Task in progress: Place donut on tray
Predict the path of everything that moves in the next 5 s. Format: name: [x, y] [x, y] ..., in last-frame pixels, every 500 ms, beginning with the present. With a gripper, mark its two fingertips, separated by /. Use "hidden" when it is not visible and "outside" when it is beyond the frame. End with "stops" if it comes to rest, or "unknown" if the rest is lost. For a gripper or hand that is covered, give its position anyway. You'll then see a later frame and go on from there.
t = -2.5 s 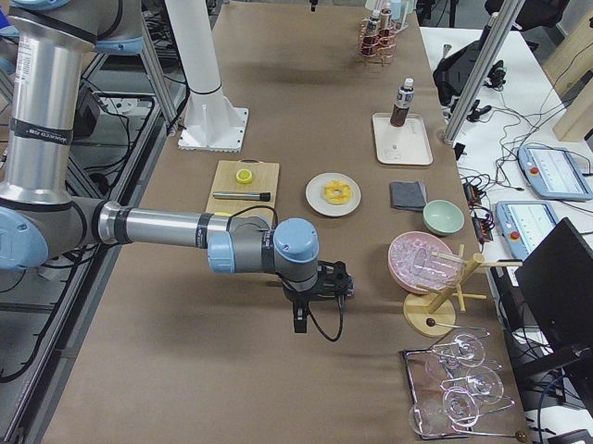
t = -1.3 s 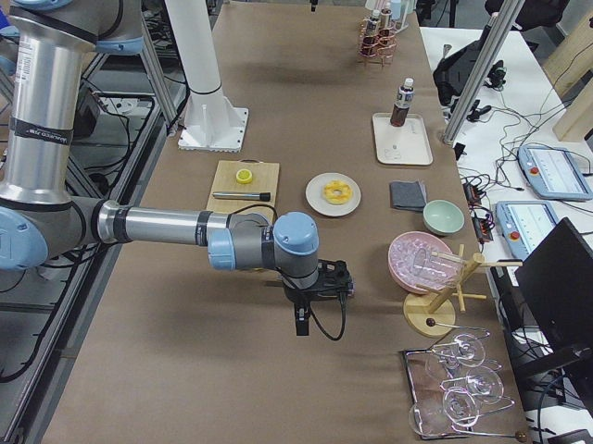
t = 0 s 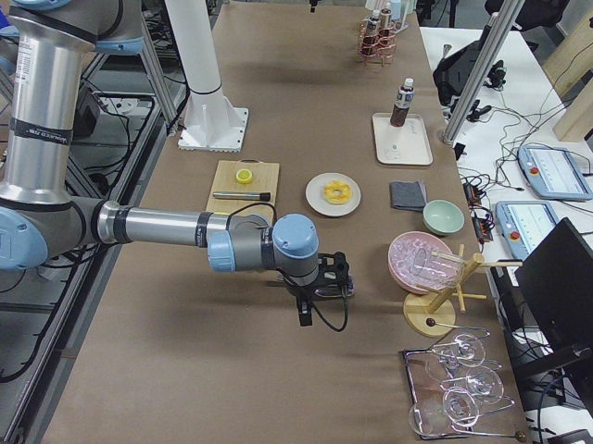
white round plate: [333, 194] [333, 194] [333, 194] [333, 194] [333, 194] [333, 194] [333, 194] [333, 194] [334, 191] [339, 183] [360, 163]
yellow donut: [337, 191] [337, 191] [337, 191] [337, 191] [337, 191] [337, 191] [337, 191] [337, 191] [338, 188] [343, 180] [365, 161]
robot's right gripper: [304, 287]/[307, 320] [321, 271]/[324, 302] [343, 225]/[344, 253] [341, 195]/[338, 217] [334, 197]/[330, 217] [332, 202]/[328, 220] [330, 205]/[325, 220] [328, 208]/[324, 221] [326, 213]/[325, 215] [327, 201]/[327, 202] [339, 184]/[339, 184]

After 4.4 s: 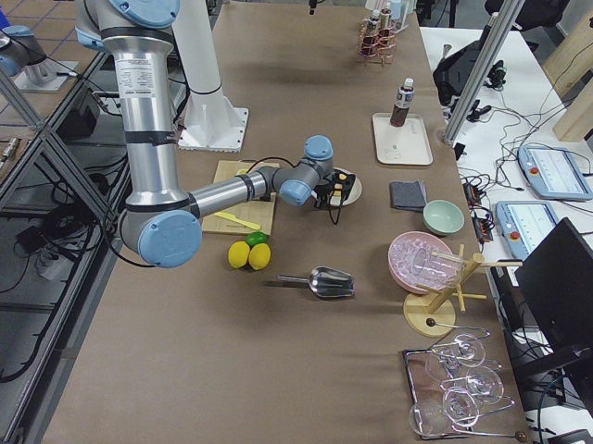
white round plate: [335, 188] [355, 167] [376, 147] [395, 137] [403, 135] [404, 137] stops
yellow donut: [338, 185] [360, 165] [381, 146] [400, 137] [407, 135] [409, 137] stops
robot's right gripper: [327, 205]/[327, 206] [334, 189]/[334, 190] [361, 162]/[361, 162] [381, 147]/[381, 147] [387, 144]/[387, 145] [392, 147]/[391, 147] [392, 147]/[391, 147] [395, 143]/[388, 149] [400, 132]/[387, 147] [389, 137]/[377, 154] [378, 170]/[368, 191]

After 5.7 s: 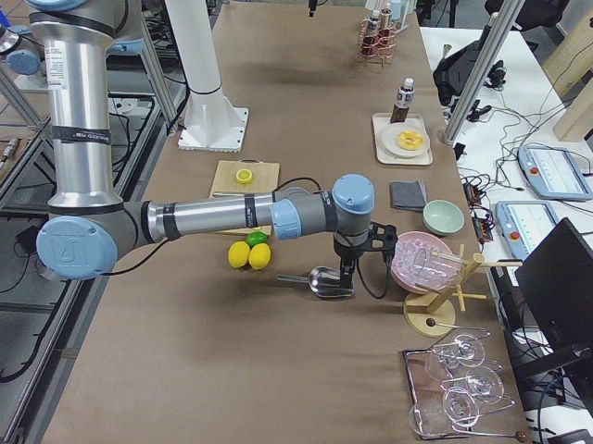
robot's right gripper: [349, 257]/[346, 286] [334, 285]/[334, 317] [323, 292]/[323, 325] [319, 297]/[318, 330] [321, 295]/[321, 328] stops

